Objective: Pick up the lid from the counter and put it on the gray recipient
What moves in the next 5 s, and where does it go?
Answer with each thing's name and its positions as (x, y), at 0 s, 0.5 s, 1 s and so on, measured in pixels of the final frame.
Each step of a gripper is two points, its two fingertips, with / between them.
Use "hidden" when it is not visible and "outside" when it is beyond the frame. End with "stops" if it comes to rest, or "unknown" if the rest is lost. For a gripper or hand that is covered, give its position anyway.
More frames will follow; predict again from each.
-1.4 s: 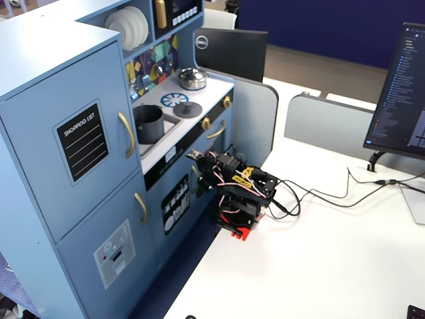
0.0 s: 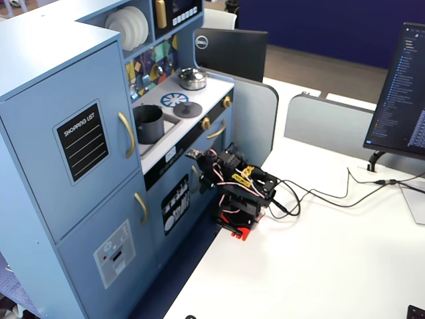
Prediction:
gray pot lid: (188, 110) (188, 110) (188, 110) (188, 110) (188, 110) (188, 110) (187, 110) (181, 99) (168, 93) (151, 95) (149, 108)
black robot gripper: (200, 194)/(202, 193) (187, 152)/(189, 150) (192, 116)/(194, 112) (186, 114)/(191, 109) (179, 112)/(188, 106) (177, 110)/(187, 104) (180, 108)/(186, 104) (176, 97)/(181, 94) (163, 91)/(168, 87) (147, 93)/(151, 89) (144, 106)/(148, 102)

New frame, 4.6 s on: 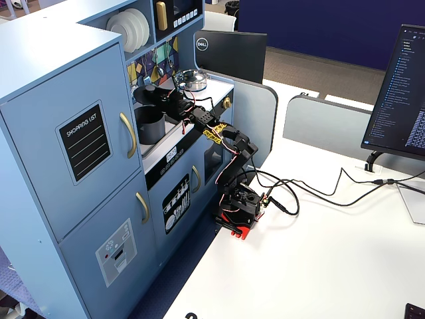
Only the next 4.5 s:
gray pot lid: (148, 95) (149, 112) stops
black robot gripper: (143, 94)/(147, 89) (144, 110)/(148, 105) (143, 108)/(147, 104) (143, 112)/(147, 107) (142, 112)/(146, 108) (138, 118)/(147, 109) (143, 127)/(161, 114) (188, 171)/(193, 167) (197, 185)/(199, 184) (196, 193)/(198, 191)

